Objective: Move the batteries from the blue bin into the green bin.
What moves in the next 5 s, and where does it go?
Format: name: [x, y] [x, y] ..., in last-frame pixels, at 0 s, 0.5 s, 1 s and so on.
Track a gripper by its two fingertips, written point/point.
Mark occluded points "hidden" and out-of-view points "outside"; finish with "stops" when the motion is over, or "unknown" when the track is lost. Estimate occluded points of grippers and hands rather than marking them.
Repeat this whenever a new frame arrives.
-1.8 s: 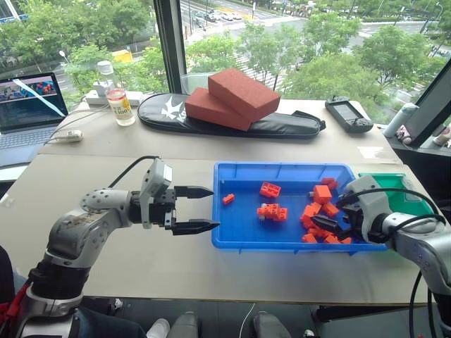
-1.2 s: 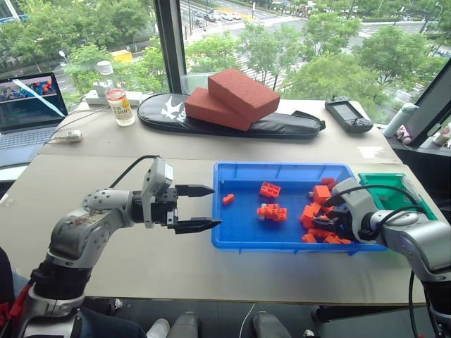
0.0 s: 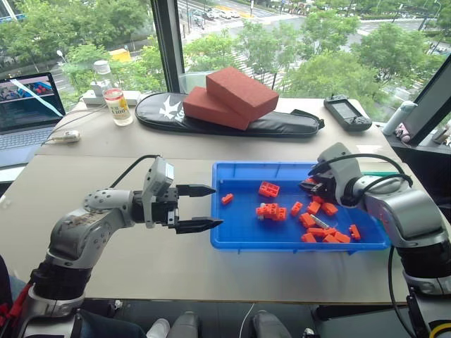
gray battery: [319, 222] [317, 221] [317, 221] [317, 221] [318, 219] [325, 195] [362, 195] [389, 211] hidden hidden hidden
gray battery: hidden [314, 193] [314, 193] [314, 193] [314, 193] [315, 193] [313, 193] [311, 192] [312, 193] [312, 193] [304, 180]
small orange brick: [310, 183] [299, 184] [290, 186] [283, 187] stops
large orange block: [321, 194] [319, 192] [319, 192] [319, 192] [319, 192] [321, 193] [319, 192] [317, 192] [319, 192] [315, 191] [344, 199]
right gripper: [309, 177]/[299, 184] [312, 182]/[299, 195] [321, 194]/[305, 211] [327, 204]/[311, 223] [319, 212]/[314, 219] [326, 192]/[321, 196] [360, 170]/[346, 182] [385, 147]/[356, 170] [323, 170]/[307, 190] [317, 182]/[309, 194] [352, 193]/[339, 205]

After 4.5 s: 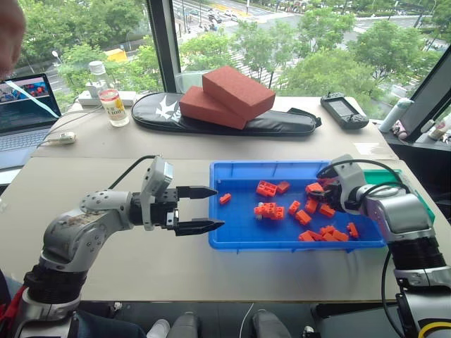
gray battery: [312, 193] [304, 180] [305, 180] [303, 179] [302, 179] [301, 179] [300, 179] [369, 148] [384, 194] hidden hidden
large orange block: [315, 191] [344, 199] [338, 232] [336, 231] [335, 230] [334, 229] [333, 229] [342, 232] [338, 230] stops
right gripper: [317, 182]/[309, 194] [352, 193]/[339, 205] [324, 178]/[306, 193] [301, 171]/[294, 187] [299, 172]/[294, 180] [296, 174]/[291, 180] [293, 175]/[288, 181] [364, 143]/[361, 149] [389, 182]/[381, 187] [308, 165]/[287, 188] [276, 194]/[265, 218]

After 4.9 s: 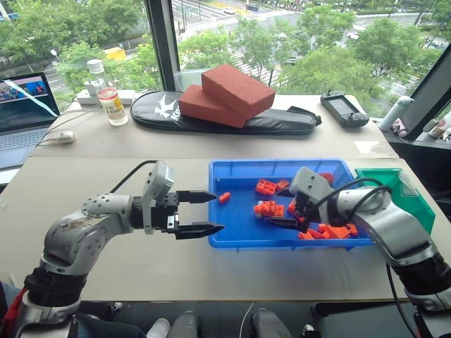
gray battery: [259, 209] [259, 209] [258, 209] [257, 208] [257, 208] [253, 209] [285, 147] [400, 151] [387, 195] hidden hidden
orange studded brick assembly: [268, 209] [268, 209] [293, 199] [305, 206] hidden hidden [302, 203] stops
right gripper: [276, 193]/[264, 219] [276, 201]/[266, 216] [305, 187]/[293, 201] [297, 165]/[278, 189] [266, 188]/[254, 211] [257, 200]/[247, 218] [291, 141]/[278, 155] [404, 145]/[395, 151] [414, 133]/[395, 149] [337, 174]/[323, 203] [317, 186]/[303, 217]

